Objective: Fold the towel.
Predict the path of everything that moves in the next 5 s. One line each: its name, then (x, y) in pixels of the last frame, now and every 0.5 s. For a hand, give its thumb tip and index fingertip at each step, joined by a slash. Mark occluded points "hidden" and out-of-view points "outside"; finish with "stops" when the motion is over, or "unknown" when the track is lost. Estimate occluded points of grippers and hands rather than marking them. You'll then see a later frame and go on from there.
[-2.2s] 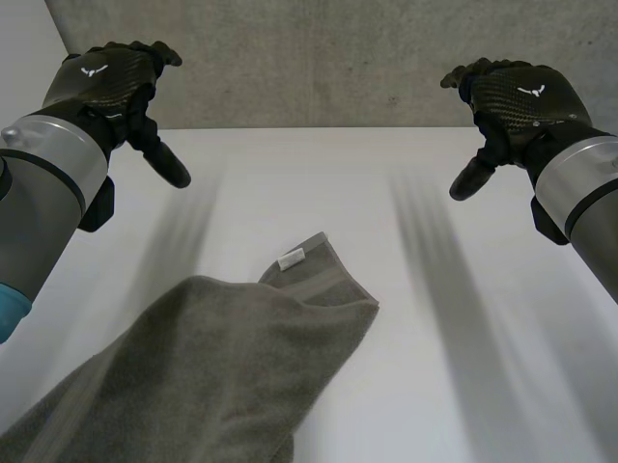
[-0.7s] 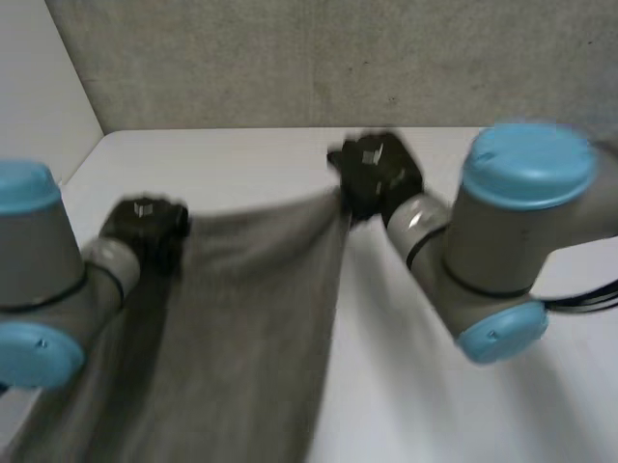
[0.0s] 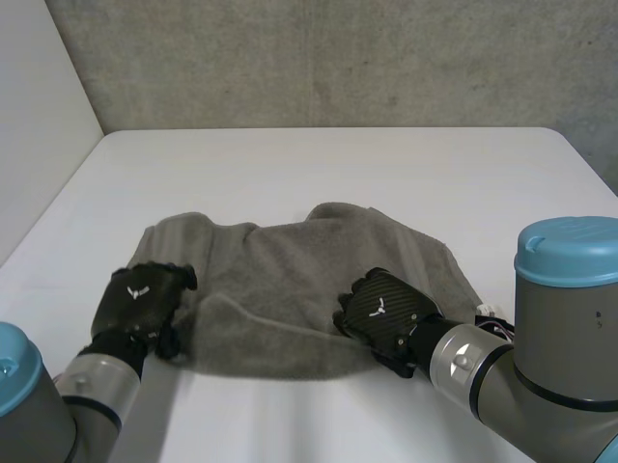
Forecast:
gray towel: (307, 295) (307, 295) (307, 295) (307, 289) (303, 268) (294, 238) (290, 212) (296, 193) (295, 215) (291, 247) (288, 280)
left robot hand: (169, 355)/(192, 285) (185, 344)/(216, 266) (192, 336)/(229, 287) (182, 318)/(216, 275) (170, 263)/(195, 215) (152, 204)/(172, 151) (144, 179)/(157, 128) (150, 205)/(157, 164) (158, 246)/(167, 191) (167, 290)/(179, 216) (176, 334)/(192, 240)
right robot hand: (404, 373)/(341, 326) (435, 368)/(383, 281) (457, 396)/(417, 306) (439, 372)/(410, 302) (431, 298)/(408, 257) (445, 210)/(414, 169) (444, 175)/(408, 135) (418, 218)/(384, 182) (430, 247)/(397, 209) (452, 273)/(420, 231) (473, 298)/(442, 253)

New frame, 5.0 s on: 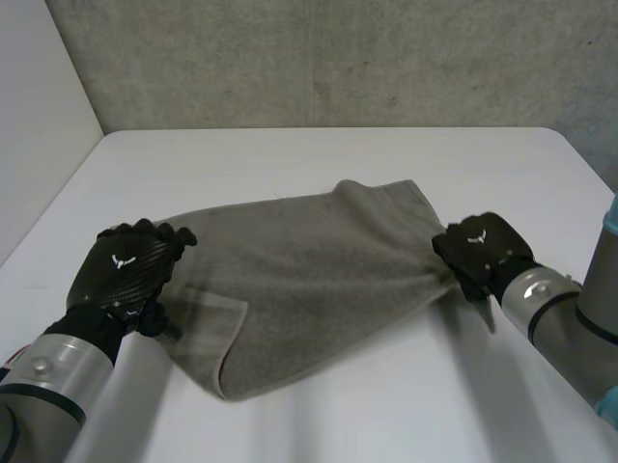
gray towel: (288, 280) (294, 284) (294, 284) (294, 284) (294, 284) (294, 284) (292, 285) (286, 292) (278, 298) stops
left robot hand: (176, 334)/(192, 240) (198, 315)/(227, 245) (207, 346)/(245, 299) (202, 343)/(237, 305) (207, 357)/(249, 308) (203, 360)/(244, 313) (182, 361)/(218, 322) (128, 382)/(169, 331) (137, 405)/(198, 317) (144, 449)/(206, 373) (150, 432)/(199, 360)
right robot hand: (473, 298)/(442, 253) (476, 320)/(446, 281) (477, 332)/(444, 289) (477, 335)/(443, 291) (477, 337)/(442, 292) (477, 338)/(442, 293) (475, 340)/(440, 294) (469, 343)/(435, 298) (466, 347)/(430, 302) stops

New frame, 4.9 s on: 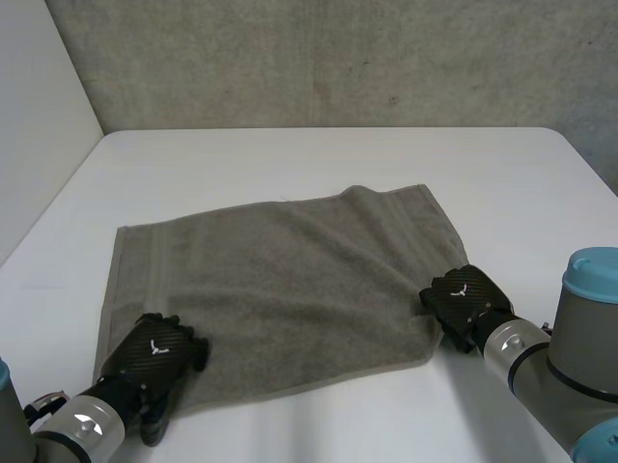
gray towel: (278, 298) (283, 290) (305, 261) (322, 240) (317, 206) (314, 203) (321, 240) (323, 238) (329, 244) (338, 252) (346, 260)
left robot hand: (151, 441)/(201, 366) (149, 396)/(191, 338) (113, 302)/(146, 245) (119, 216)/(140, 166) (163, 189)/(175, 148) (158, 249)/(170, 204) (147, 294)/(160, 253) (138, 291)/(151, 250) (148, 280)/(162, 240) (166, 261)/(181, 223) (183, 241)/(200, 206)
right robot hand: (464, 349)/(429, 304) (464, 353)/(430, 310) (514, 276)/(475, 233) (516, 194)/(486, 154) (462, 170)/(439, 136) (456, 253)/(419, 216) (467, 313)/(437, 274) (491, 309)/(464, 269) (502, 294)/(474, 256) (503, 268)/(475, 236) (504, 242)/(476, 215)

